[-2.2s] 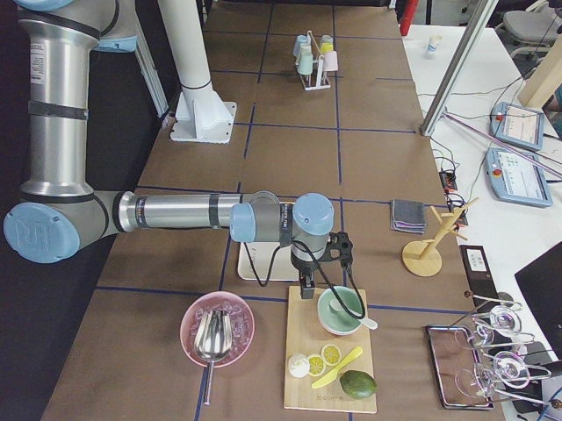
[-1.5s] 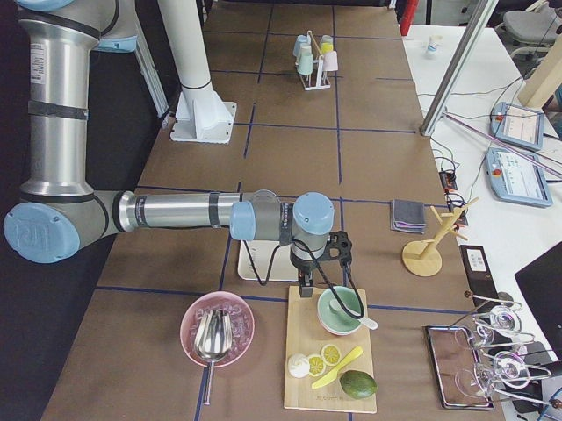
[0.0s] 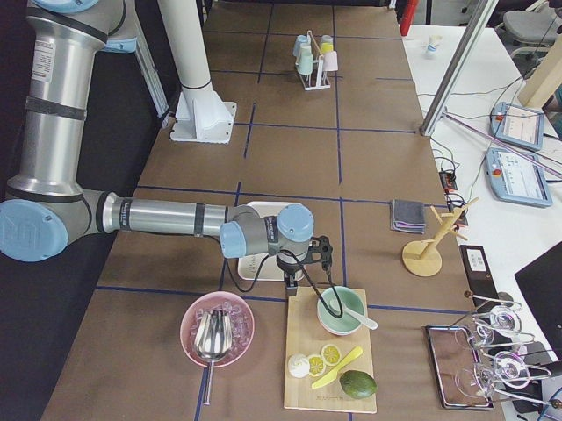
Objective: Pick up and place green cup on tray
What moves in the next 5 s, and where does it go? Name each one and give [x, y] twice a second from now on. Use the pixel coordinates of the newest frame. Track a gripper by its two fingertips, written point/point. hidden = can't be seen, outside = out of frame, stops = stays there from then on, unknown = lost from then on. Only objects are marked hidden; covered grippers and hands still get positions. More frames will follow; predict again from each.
cream rectangular tray: [273, 240] [273, 240] [273, 240] [273, 240] [274, 238] [277, 231] [286, 210] [300, 168] [301, 139] [300, 125] [297, 124]
robot's right gripper: [287, 266]/[289, 293] [283, 271]/[281, 296] [273, 269]/[271, 292] [271, 268]/[270, 288] [270, 274]/[270, 285] [270, 279]/[270, 280] [284, 247]/[284, 248] [300, 199]/[300, 200] [301, 164]/[301, 165] [295, 144]/[294, 145] [291, 141]/[290, 143]

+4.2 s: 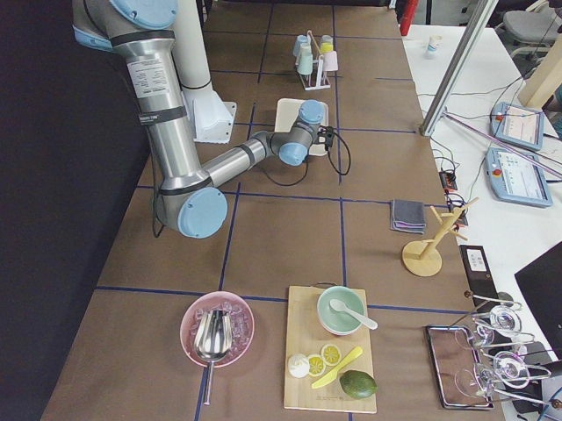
robot's left gripper: outside outside outside outside outside/[309, 1] outside/[305, 4] [312, 10]/[304, 18] [307, 32]/[298, 39] [309, 45]/[296, 54] [310, 52]/[294, 62] [311, 57]/[295, 60]
robot's right gripper: [299, 154]/[299, 155] [292, 142]/[292, 143] [290, 142]/[290, 143] [296, 141]/[295, 148] [308, 150]/[303, 170] [305, 179]/[302, 201] [302, 193]/[298, 216] [299, 199]/[296, 223] [296, 212]/[293, 237] [293, 222]/[291, 247] [287, 238]/[286, 264]

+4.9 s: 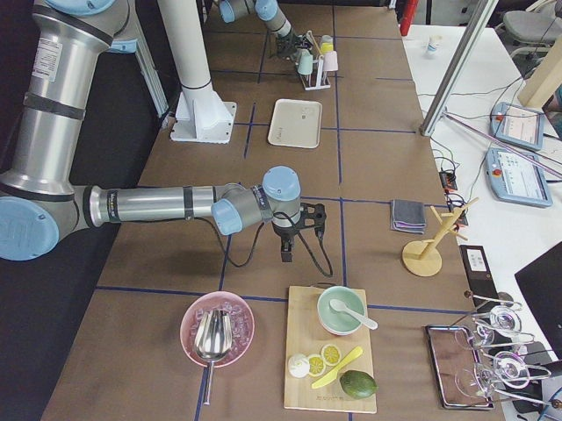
robot's left gripper: [310, 56]/[294, 61] [311, 65]/[298, 61] [308, 69]/[296, 62] [304, 71]/[292, 64] [304, 73]/[293, 65] [308, 71]/[297, 64] [310, 71]/[298, 64] [311, 71]/[300, 64] [312, 70]/[301, 64] [312, 69]/[303, 64] [316, 62]/[307, 58]
robot's right gripper: [288, 235]/[287, 261] [283, 247]/[283, 275] [281, 253]/[281, 281] [284, 254]/[284, 283] [283, 254]/[283, 283] [283, 255]/[282, 284] [283, 255]/[282, 284] [282, 255]/[282, 284] [282, 254]/[282, 283] [282, 252]/[282, 281] [282, 250]/[282, 279]

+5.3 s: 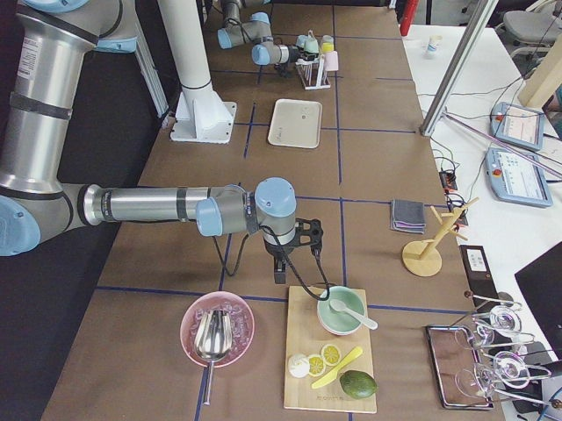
light green cup: [311, 46] [309, 54] [306, 61] [304, 69] [305, 80] [306, 91] [305, 98] [303, 104] [302, 107] [300, 110] [300, 113]
robot's left gripper: [316, 55]/[307, 51] [314, 46]/[305, 43] [310, 48]/[300, 53] [309, 63]/[299, 75] [311, 88]/[303, 97] [310, 95]/[303, 103] [307, 102]/[301, 110] [305, 107]/[299, 115] [304, 109]/[298, 117] [302, 111]/[295, 120] [302, 110]/[294, 120]

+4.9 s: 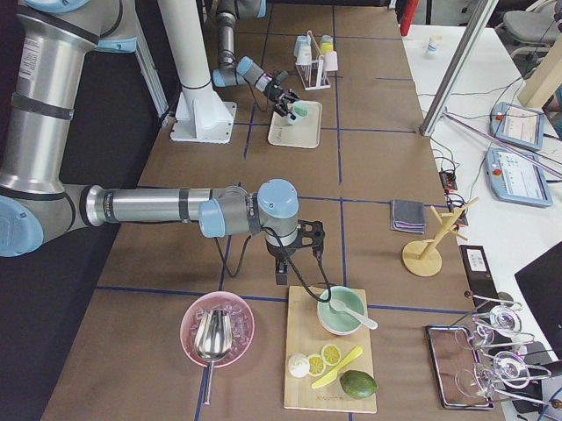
robot's left gripper: [302, 111]/[295, 120] [302, 110]/[294, 120] [302, 105]/[292, 115] [306, 82]/[295, 93] [330, 58]/[321, 72] [348, 46]/[341, 60] [349, 28]/[343, 40] [336, 7]/[333, 16] outside/[313, 5] outside/[306, 4] outside/[305, 1]

